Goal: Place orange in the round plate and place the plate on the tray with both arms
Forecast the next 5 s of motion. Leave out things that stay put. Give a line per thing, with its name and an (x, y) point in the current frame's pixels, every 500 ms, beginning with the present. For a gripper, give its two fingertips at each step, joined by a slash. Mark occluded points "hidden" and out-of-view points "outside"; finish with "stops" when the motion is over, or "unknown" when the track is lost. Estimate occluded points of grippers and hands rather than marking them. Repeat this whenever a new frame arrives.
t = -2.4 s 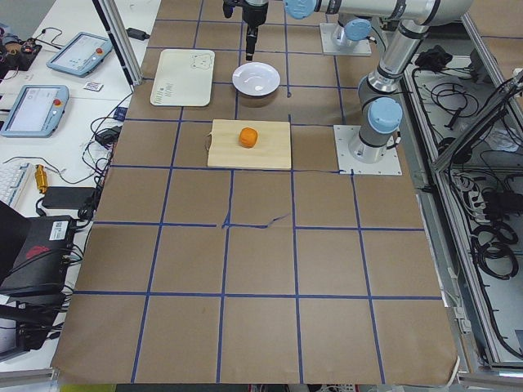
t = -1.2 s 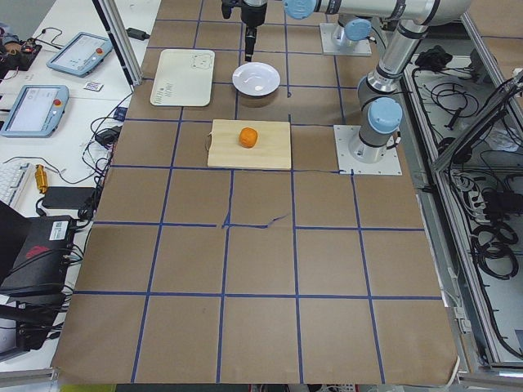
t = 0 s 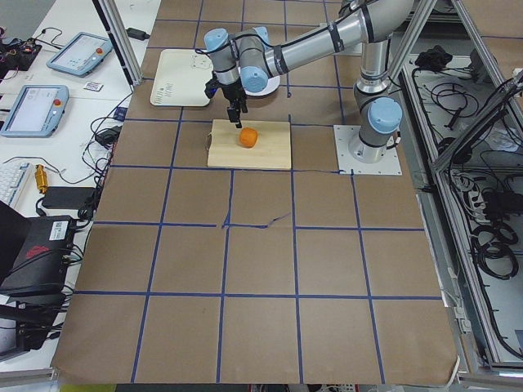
orange: (248, 137) (247, 131) (246, 126) (246, 114) (250, 91) (254, 86) (258, 81) (261, 78) stops
robot's left gripper: (242, 128)/(247, 114) (244, 144)/(250, 130) (246, 146)/(251, 136) (245, 124)/(246, 113) (257, 91)/(253, 82) (265, 82)/(260, 73) (249, 79)/(244, 66) (241, 47)/(240, 35) (240, 40)/(241, 27) (234, 50)/(236, 35) (239, 53)/(241, 37)
robot's right gripper: outside outside outside outside outside outside outside outside outside (237, 19)/(242, 9) (228, 46)/(232, 40)

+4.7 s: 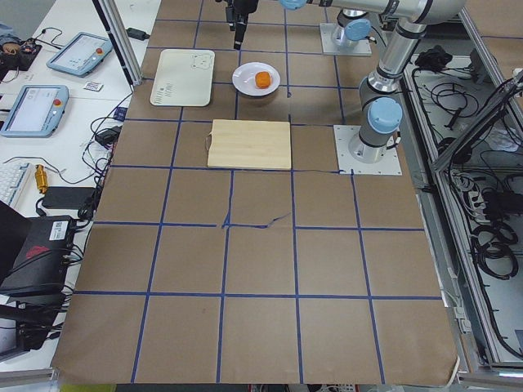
orange: (263, 79) (263, 79) (263, 79) (263, 79) (263, 79) (261, 79) (255, 80) (238, 80) (217, 75) (195, 69) (180, 66)
white round plate: (256, 78) (256, 78) (256, 78) (256, 78) (256, 78) (255, 78) (253, 78) (246, 77) (225, 73) (203, 68) (188, 66)
robot's right gripper: (232, 32)/(236, 25) (229, 56)/(231, 51) (234, 66)/(234, 62) (239, 70)/(239, 68) (242, 75)/(242, 73) (245, 76)/(245, 75) (247, 77)/(246, 76) (245, 75)/(245, 74) (232, 63)/(232, 63) (204, 55)/(204, 55) (184, 64)/(184, 64)

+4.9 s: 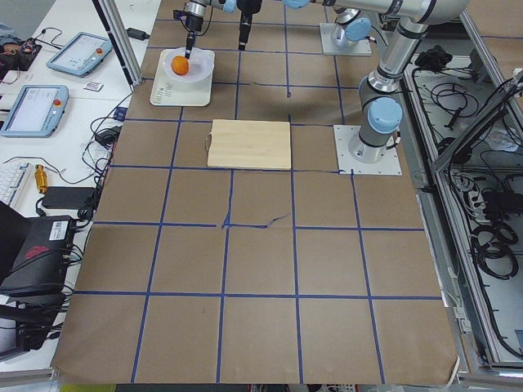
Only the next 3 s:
orange: (180, 65) (180, 69) (180, 73) stops
robot's right gripper: (186, 62)/(186, 62) (184, 68)/(184, 68) (185, 71)/(185, 71) (183, 58)/(186, 56) (204, 23)/(209, 16) outside outside

